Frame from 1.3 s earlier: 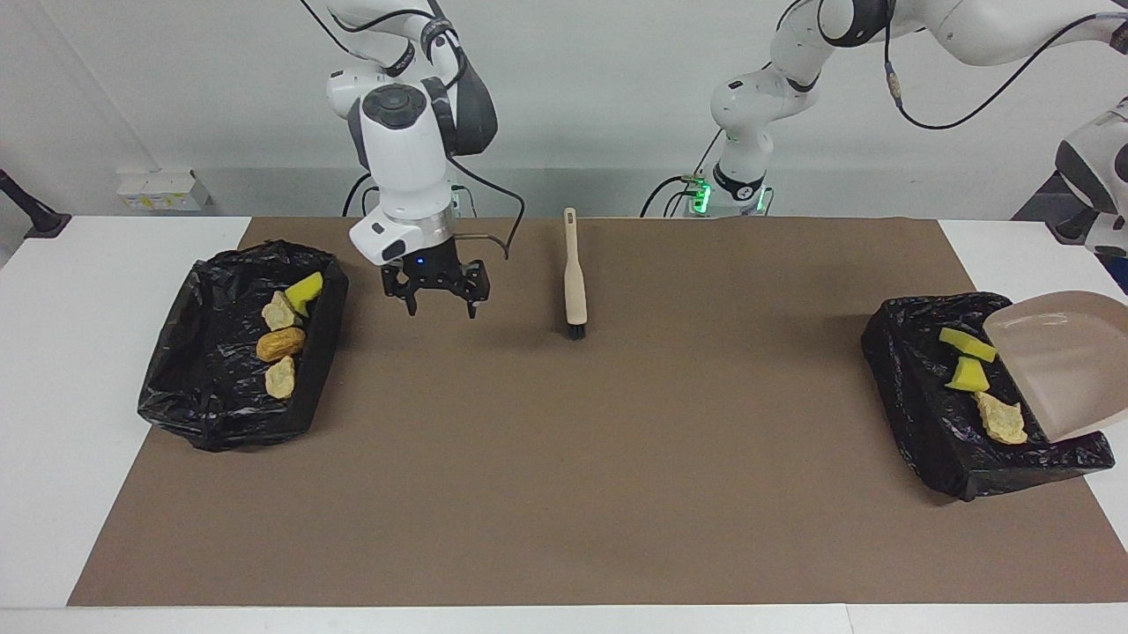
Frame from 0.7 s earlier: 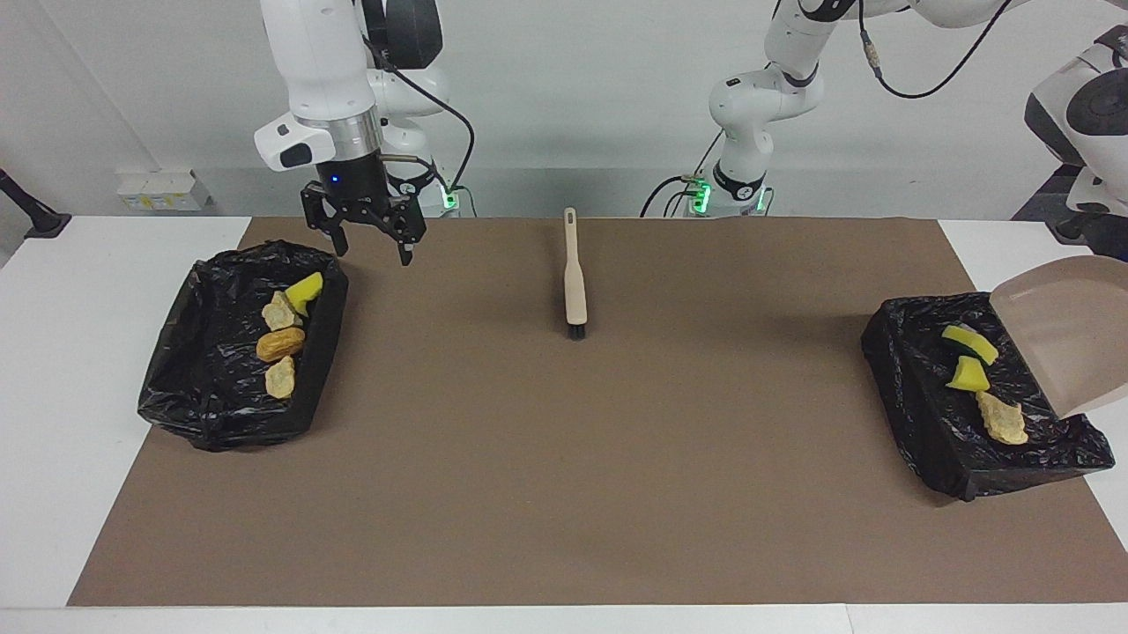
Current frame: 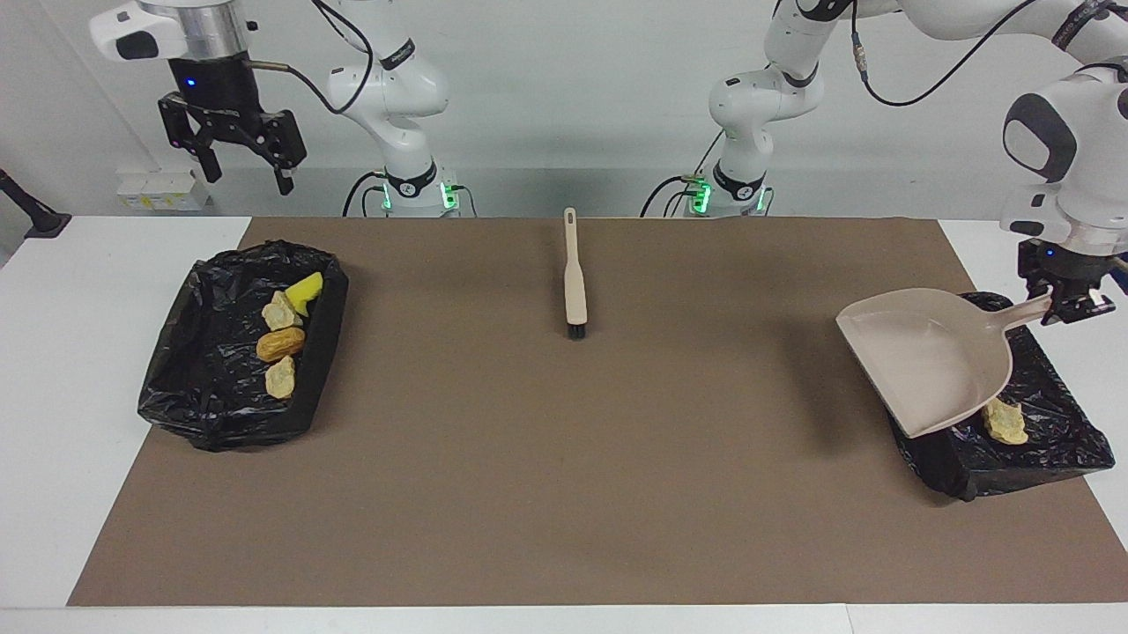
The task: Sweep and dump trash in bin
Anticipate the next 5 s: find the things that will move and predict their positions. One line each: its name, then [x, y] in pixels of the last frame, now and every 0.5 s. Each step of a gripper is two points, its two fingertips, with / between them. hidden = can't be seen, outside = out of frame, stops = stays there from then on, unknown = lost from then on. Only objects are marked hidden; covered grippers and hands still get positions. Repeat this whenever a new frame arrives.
beige dustpan: [931, 356] [837, 395] [746, 414] [656, 412] [608, 426] [589, 428] stops
robot's left gripper: [1041, 303]/[1056, 318] [916, 328]/[932, 342] [793, 333]/[810, 342] [668, 324]/[685, 329] [609, 342]/[626, 345] [571, 349]/[595, 350] [591, 352]/[640, 349] [691, 364]/[742, 360] [794, 352]/[848, 353] [856, 298]/[913, 304] [855, 262]/[914, 268]
robot's right gripper: [221, 183]/[288, 195] [191, 167]/[257, 177] [224, 212]/[286, 219] [240, 215]/[301, 220] [245, 215]/[307, 220] [270, 206]/[332, 206] [265, 215]/[328, 216] [257, 217]/[320, 219] [254, 226]/[318, 227] stops

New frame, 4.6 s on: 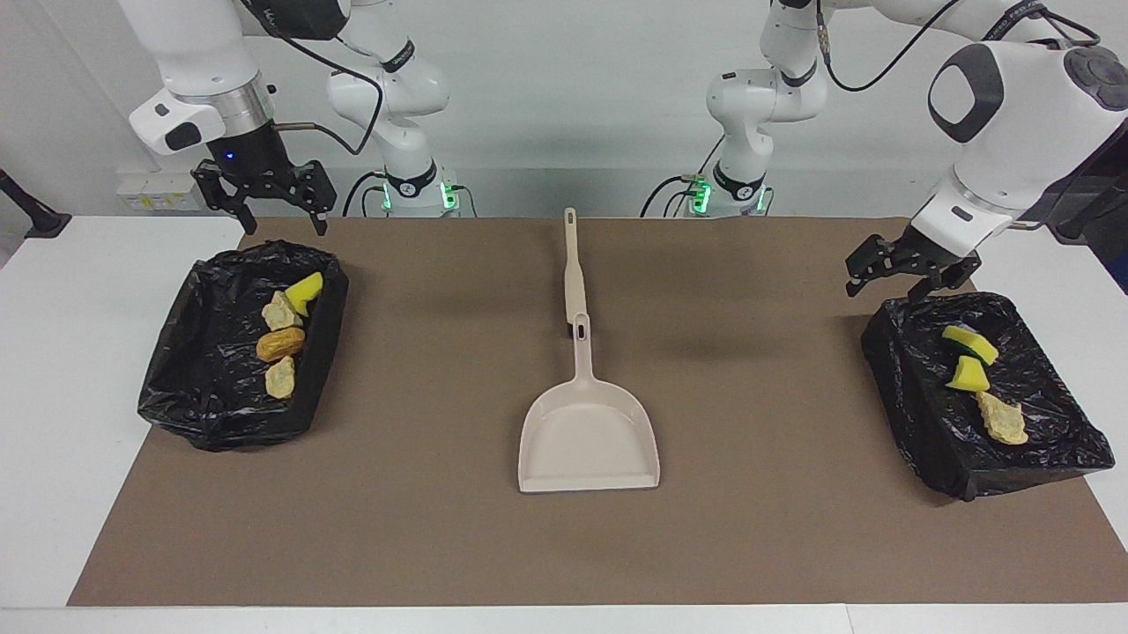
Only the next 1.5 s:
robot's left gripper: [855, 292]/[913, 298] [856, 257]/[916, 263] [869, 237]/[931, 240] [871, 229]/[933, 231]
robot's right gripper: [254, 231]/[320, 232] [254, 232]/[319, 233] [245, 232]/[311, 232] [216, 231]/[283, 229]

